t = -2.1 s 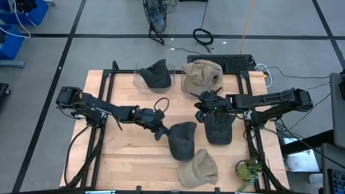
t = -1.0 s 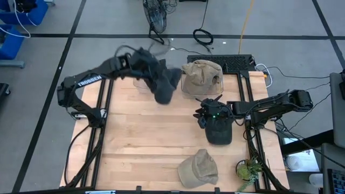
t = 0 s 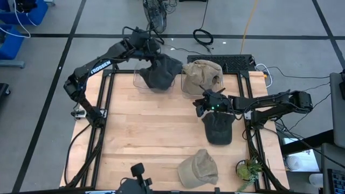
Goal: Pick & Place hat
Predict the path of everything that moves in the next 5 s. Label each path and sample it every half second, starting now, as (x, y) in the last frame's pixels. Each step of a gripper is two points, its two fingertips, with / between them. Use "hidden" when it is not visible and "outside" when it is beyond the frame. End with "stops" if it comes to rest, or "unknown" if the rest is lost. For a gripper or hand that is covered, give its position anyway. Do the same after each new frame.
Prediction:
robot's left gripper: (162, 56)/(162, 56) (160, 57)/(160, 57) (158, 73)/(158, 73) (156, 73)/(157, 75) (155, 72)/(159, 78) (151, 64)/(156, 71) (157, 85)/(159, 89) (159, 108)/(159, 108) (156, 122)/(156, 122) (148, 121)/(148, 121) (146, 118)/(146, 119)
robot's right gripper: (193, 103)/(194, 101) (193, 102)/(194, 101) (193, 102)/(194, 101) (193, 102)/(194, 101) (193, 102)/(194, 101) (193, 103)/(194, 101) (192, 102)/(194, 101) (192, 102)/(194, 100) (189, 98)/(191, 97) (184, 91)/(184, 90) (182, 102)/(184, 100)

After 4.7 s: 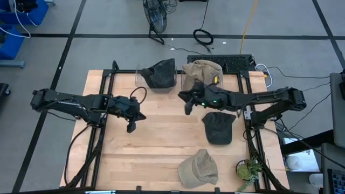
dark baseball cap: (218, 128) (218, 128) (218, 128) (218, 128) (219, 129) (220, 131) (206, 126) (195, 124) (192, 125) stops
beige baseball cap: (198, 169) (198, 169) (198, 169) (198, 169) (198, 169) (198, 169) (194, 171) (191, 172) stops
robot's right gripper: (179, 94)/(179, 93) (191, 108)/(194, 105) (213, 116)/(221, 111) (225, 121)/(234, 118) (225, 121)/(234, 120) (227, 127)/(236, 126) (205, 126)/(212, 126) (201, 121)/(205, 121) (199, 110)/(201, 108) (201, 98)/(205, 92) (211, 115)/(218, 110)

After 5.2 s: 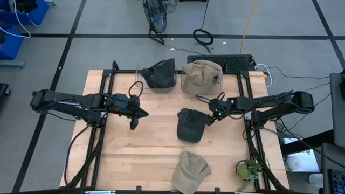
dark baseball cap: (192, 125) (188, 125) (185, 125) (182, 125) (180, 125) (179, 124) (180, 125) (177, 127) (169, 124) (160, 102) (158, 78)
robot's left gripper: (149, 114)/(149, 115) (149, 114)/(149, 114) (149, 112)/(149, 112) (149, 112)/(149, 113) (149, 113)/(149, 113) (149, 113)/(149, 113) (149, 112)/(149, 113) (149, 111)/(149, 112) (146, 107)/(148, 113) (133, 103)/(134, 108) (132, 98)/(134, 103)
robot's right gripper: (205, 121)/(212, 117) (197, 119)/(203, 117) (191, 123)/(192, 122) (189, 121)/(192, 120) (186, 119)/(192, 115) (187, 112)/(194, 108) (184, 116)/(191, 113) (183, 118)/(184, 118) (175, 112)/(175, 111) (171, 88)/(171, 88) (169, 68)/(169, 67)

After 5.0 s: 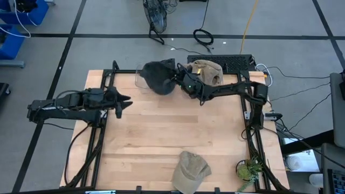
robot's left gripper: (132, 98)/(134, 103) (132, 92)/(134, 96) (130, 90)/(133, 94) (130, 89)/(133, 93) (130, 88)/(133, 92) (131, 90)/(134, 95) (142, 107)/(143, 112) (159, 123)/(161, 129) (179, 131)/(181, 137) (183, 144)/(187, 149) (180, 152)/(184, 156)
robot's right gripper: (169, 68)/(169, 67) (167, 61)/(168, 61) (165, 67)/(165, 66) (165, 71)/(165, 71) (166, 75)/(168, 74) (168, 75)/(173, 70) (186, 94)/(190, 90) (209, 118)/(210, 117) (211, 135)/(211, 135) stops

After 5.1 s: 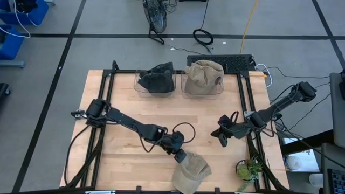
beige baseball cap: (191, 172) (191, 172) (195, 170) (182, 138) (180, 117) (181, 106) (183, 95) (186, 93) (188, 92) (190, 90) (193, 85)
robot's left gripper: (180, 152)/(184, 157) (182, 154)/(187, 159) (193, 156)/(193, 156) (184, 135)/(184, 135) (177, 110)/(177, 110) (180, 95)/(180, 95) (179, 90)/(179, 90) (175, 90)/(176, 90) (176, 90)/(177, 91) (175, 86)/(177, 91) (178, 82)/(181, 89)
robot's right gripper: (211, 135)/(211, 135) (211, 135)/(211, 135) (210, 134)/(210, 134) (209, 133)/(210, 132) (199, 128)/(201, 123) (189, 118)/(193, 112) (188, 100)/(191, 95) (185, 100)/(187, 96) (186, 96)/(186, 96) (196, 87)/(196, 87) (202, 81)/(202, 81)

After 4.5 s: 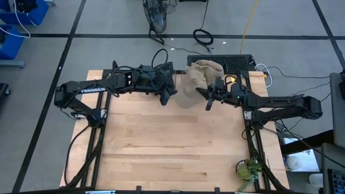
beige baseball cap: (190, 90) (193, 85) (196, 80) (198, 74) (199, 76) (199, 79) (198, 80) (197, 77) (198, 75) stops
robot's left gripper: (175, 86)/(177, 91) (178, 82)/(181, 89) (186, 87)/(189, 93) (192, 86)/(195, 93) (190, 86)/(194, 91) (191, 88)/(195, 93) (192, 89)/(196, 94) (192, 86)/(195, 92) (190, 86)/(193, 92) (185, 79)/(189, 86) (168, 82)/(170, 87)
robot's right gripper: (196, 87)/(196, 87) (202, 81)/(202, 81) (199, 74)/(199, 74) (201, 69)/(201, 69) (200, 71)/(200, 71) (199, 82)/(199, 82) (200, 87)/(200, 87) (199, 90)/(199, 90) (200, 84)/(201, 82) (202, 76)/(207, 71) (203, 86)/(204, 84)

